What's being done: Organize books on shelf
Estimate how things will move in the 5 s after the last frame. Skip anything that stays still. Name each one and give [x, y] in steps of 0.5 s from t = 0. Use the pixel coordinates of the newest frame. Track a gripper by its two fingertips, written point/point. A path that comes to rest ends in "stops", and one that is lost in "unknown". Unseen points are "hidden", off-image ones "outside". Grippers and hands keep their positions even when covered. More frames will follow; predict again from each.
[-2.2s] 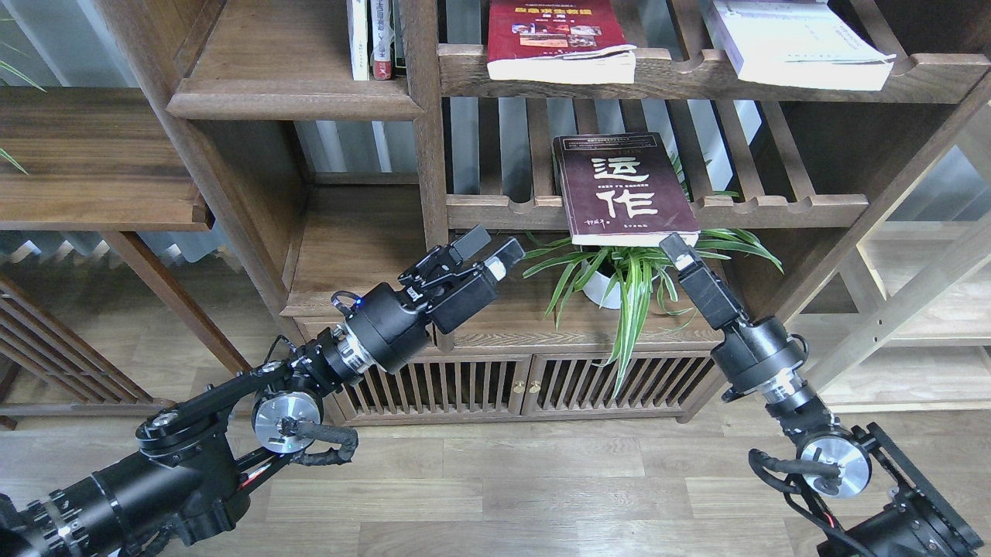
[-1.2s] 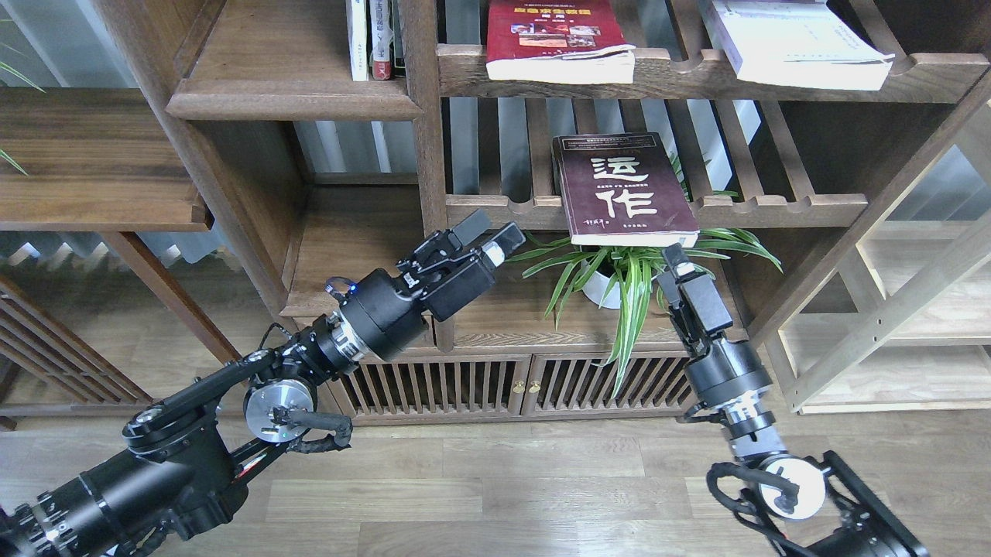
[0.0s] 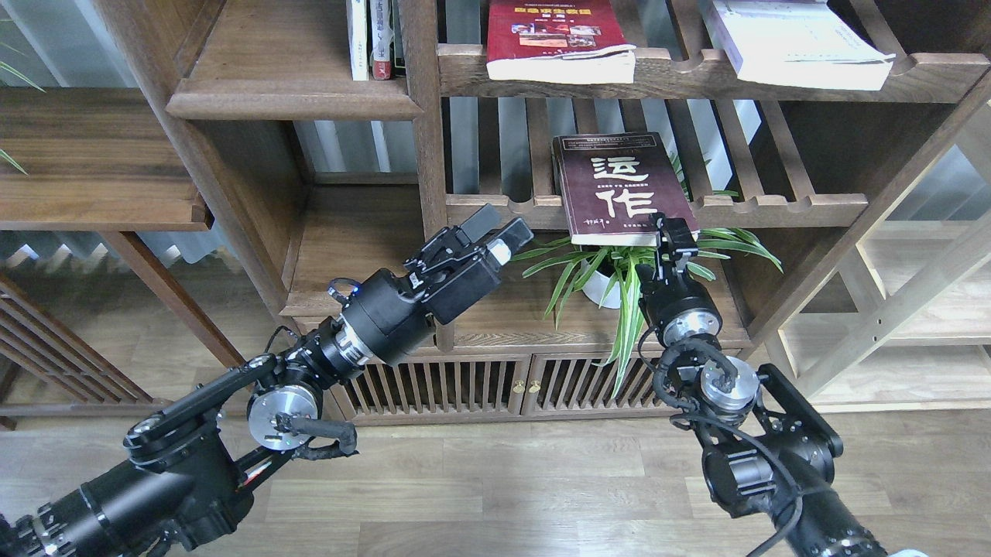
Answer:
maroon book with white characters: [624, 189] [624, 189] [621, 187] [617, 184] [605, 166] [576, 192] [547, 218] [510, 259] [471, 302] [442, 331] [437, 334]
robot's left gripper: [495, 180]/[544, 253] [491, 177]/[540, 250] [488, 181]/[537, 252] [486, 185]/[535, 256] [444, 193]/[497, 257] [393, 222]/[444, 280] [394, 245]/[446, 298] [387, 255]/[435, 308] [375, 259]/[421, 315] [385, 291]/[426, 349] [402, 314]/[436, 371]
robot's right gripper: [677, 247]/[620, 251] [681, 223]/[628, 222] [663, 226]/[638, 226] [653, 222]/[651, 222] [639, 189]/[637, 189] [624, 202]/[621, 202] [594, 251]/[591, 251] [562, 286]/[559, 286] [524, 325]/[521, 326] [502, 344]/[498, 346] [493, 347]/[490, 349]

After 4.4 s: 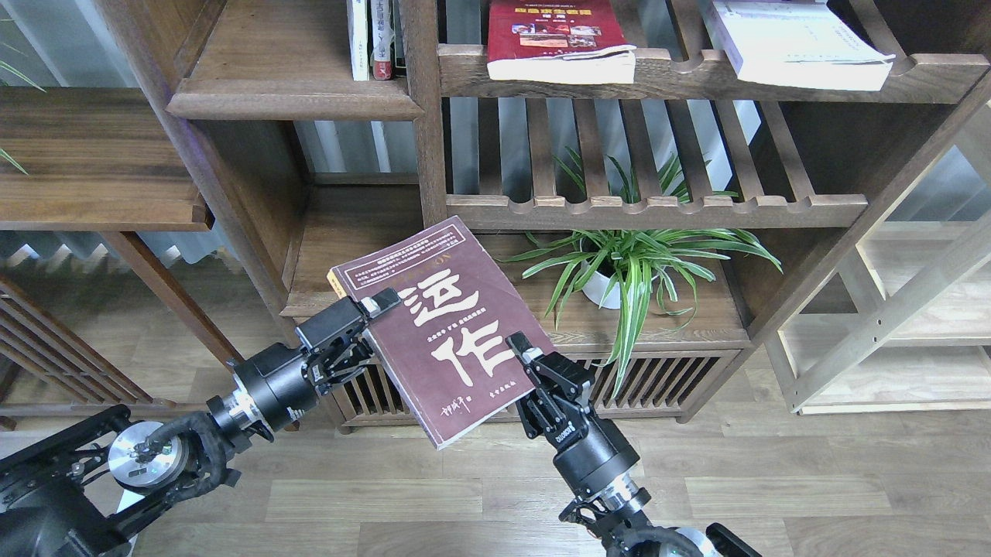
maroon book with white characters: [443, 331] [438, 334] [433, 336] [430, 337] [429, 338] [424, 336] [399, 305] [305, 196] [203, 60] [191, 42] [180, 24]
robot's left gripper: [384, 290]/[426, 348] [401, 312]/[436, 369] [411, 317]/[440, 367] [424, 325]/[439, 348] [430, 335]/[431, 336] [429, 334]/[430, 335] [395, 306]/[396, 308] [346, 179]/[347, 182] [202, 39]/[203, 40] [175, 19]/[175, 19] outside
robot's right gripper: [502, 344]/[499, 345] [493, 347]/[490, 349] [492, 347]/[488, 349] [490, 348]/[486, 350] [499, 345]/[480, 356] [520, 336]/[463, 372] [596, 332]/[542, 355] [600, 368]/[549, 398] [598, 384]/[550, 418] [626, 397]/[582, 436] [703, 393]/[658, 431]

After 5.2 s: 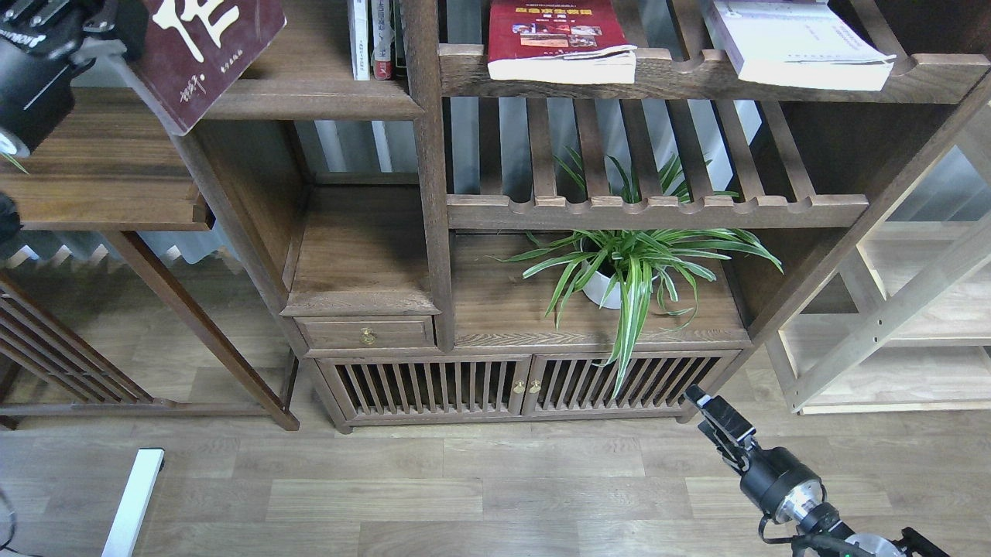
maroon book with white characters: [183, 14] [229, 8] [255, 3] [274, 2] [290, 0] [290, 0] [294, 1] [298, 4] [303, 6] stops
robot's right gripper: [722, 392]/[674, 428] [734, 384]/[685, 419] [744, 375]/[693, 407] [752, 366]/[700, 396] [745, 364]/[694, 394] [733, 360]/[682, 390] [734, 374]/[683, 405] [734, 394]/[684, 426] [737, 401]/[687, 432] [731, 426]/[683, 460] [732, 447]/[685, 483]

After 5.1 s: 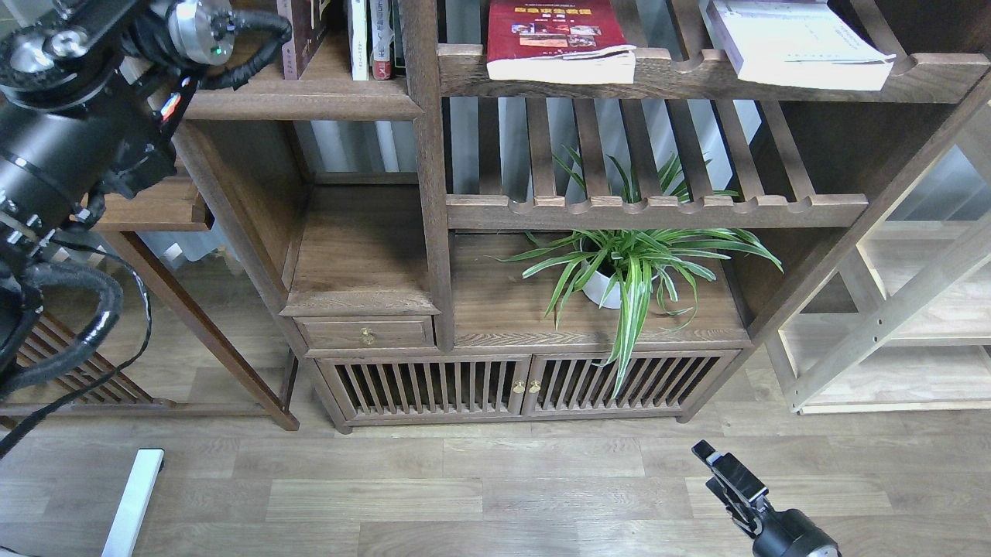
white and lavender book: [794, 36] [794, 36] [794, 36] [794, 36] [794, 36] [794, 36] [794, 36] [794, 36] [794, 36] [801, 28] [815, 11]
robot's left gripper: outside outside outside outside outside/[438, 81] [499, 122]/[551, 211] [492, 128]/[544, 215] [491, 132]/[543, 220] [488, 135]/[539, 222] [475, 132]/[528, 218] [475, 131]/[527, 218]
robot's right gripper: [732, 448]/[685, 484] [725, 436]/[677, 474] [774, 373]/[718, 400] [848, 307]/[781, 319] [897, 203]/[820, 211] [881, 96]/[802, 106] [857, 71]/[787, 80] [860, 64]/[799, 73] [819, 57]/[770, 65] [795, 60]/[781, 62] [800, 40]/[796, 40]

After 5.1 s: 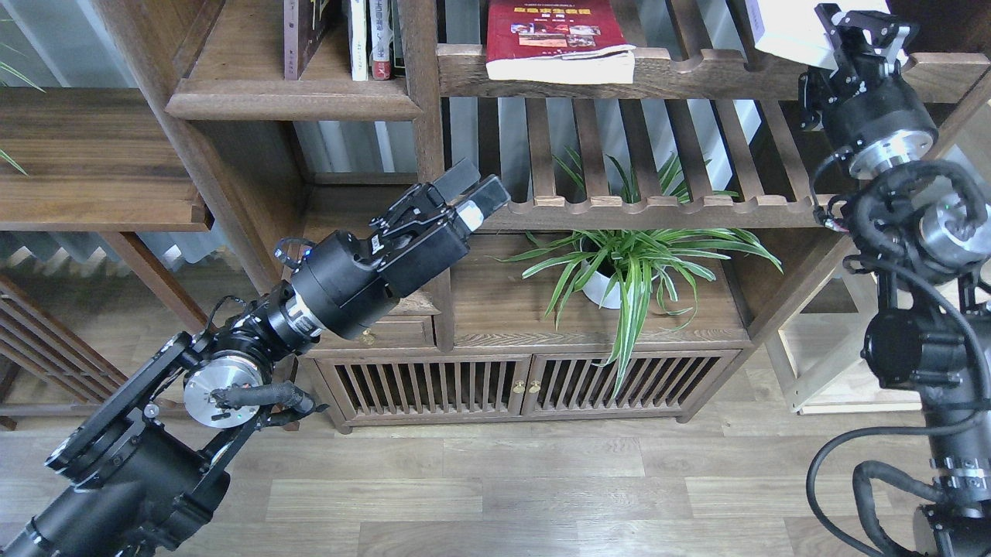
white and lavender book: [818, 8] [875, 22] [816, 131] [724, 214] [596, 281] [511, 346] [471, 376] [441, 404] [440, 402] [441, 399] [446, 392]
robot's left gripper: [471, 130]/[525, 216] [454, 159]/[507, 238] [438, 178]/[496, 251] [458, 231]/[513, 292] [463, 282]/[511, 340] [391, 313]/[429, 370] [379, 361]/[411, 421] [387, 359]/[420, 417] [414, 367]/[445, 425] [427, 363]/[453, 407] [447, 368]/[451, 375]
robot's right gripper: [806, 31]/[802, 31] [857, 38]/[853, 37] [794, 186]/[792, 186] [708, 247]/[706, 247] [595, 310]/[593, 311] [512, 379]/[510, 380] [483, 395]/[481, 397] [456, 422]/[455, 423] stops

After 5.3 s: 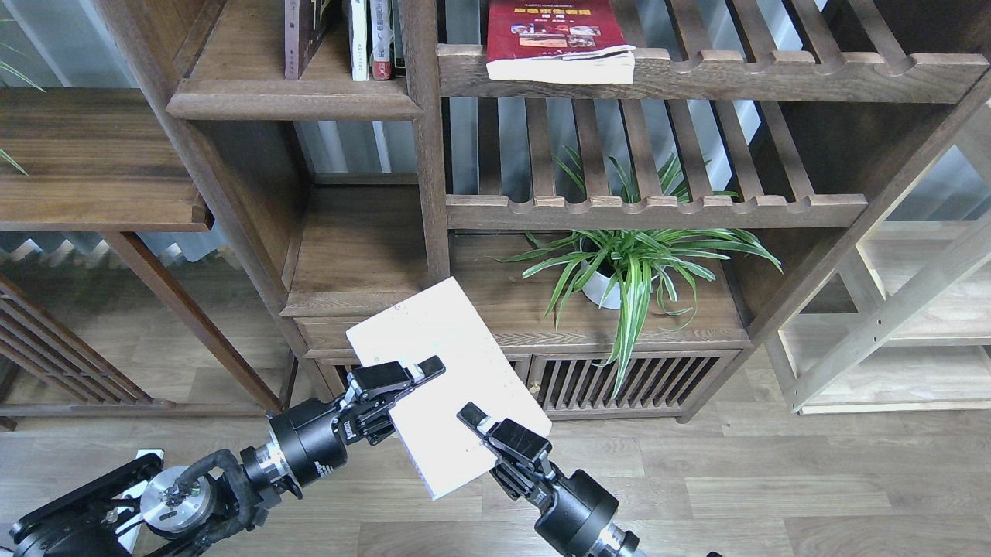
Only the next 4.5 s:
white and lavender book: [449, 387] [415, 377] [368, 363] [299, 326] [198, 164] [148, 79] [124, 48] [117, 24] [161, 15] [204, 7]
robot's left gripper: [453, 372]/[453, 373] [457, 378]/[459, 380] [413, 345]/[414, 348] [302, 319]/[302, 319] [214, 149]/[214, 149] [169, 82]/[169, 82] [130, 18]/[130, 18] outside outside outside
robot's right gripper: [454, 416]/[451, 419] [480, 394]/[438, 435] [542, 350]/[489, 389] [605, 366]/[555, 394] [609, 397]/[562, 428] [622, 402]/[578, 436] [660, 399]/[615, 433] [636, 353]/[587, 383] [625, 329]/[575, 360] [628, 324]/[578, 357]

